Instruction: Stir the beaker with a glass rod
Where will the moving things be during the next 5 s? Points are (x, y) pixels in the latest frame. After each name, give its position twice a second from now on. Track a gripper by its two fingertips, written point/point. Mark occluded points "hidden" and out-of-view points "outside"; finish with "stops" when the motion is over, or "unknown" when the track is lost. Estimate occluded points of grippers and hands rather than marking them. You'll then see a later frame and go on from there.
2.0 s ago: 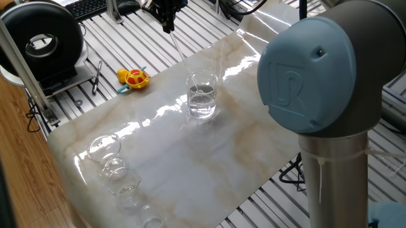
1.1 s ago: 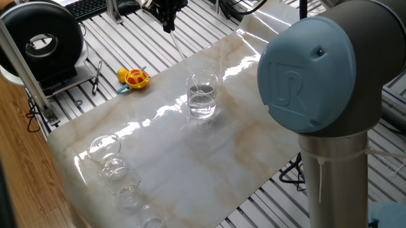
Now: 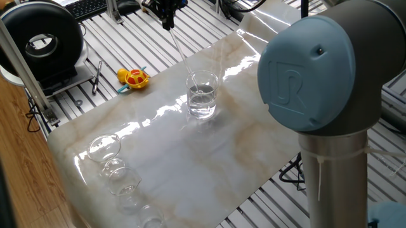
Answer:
glass stirring rod: (187, 62) (186, 60) (185, 57) (184, 53) (184, 48) (185, 46) (183, 47) stops
gripper: (167, 27)/(167, 27) (166, 23)/(167, 23) (165, 16)/(165, 16) (164, 10)/(165, 9) (166, 3)/(167, 3) (169, 4)/(169, 4) (169, 5)/(169, 5) (166, 6)/(166, 6) stops

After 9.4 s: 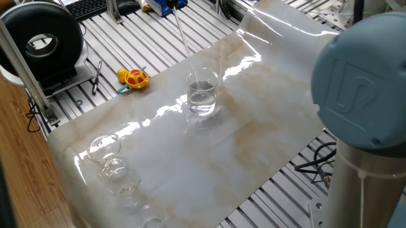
glass stirring rod: (187, 48) (187, 48) (184, 47) (183, 44) (183, 44) (180, 45) stops
glass beaker with water: (202, 92) (202, 92) (202, 92) (197, 92) stops

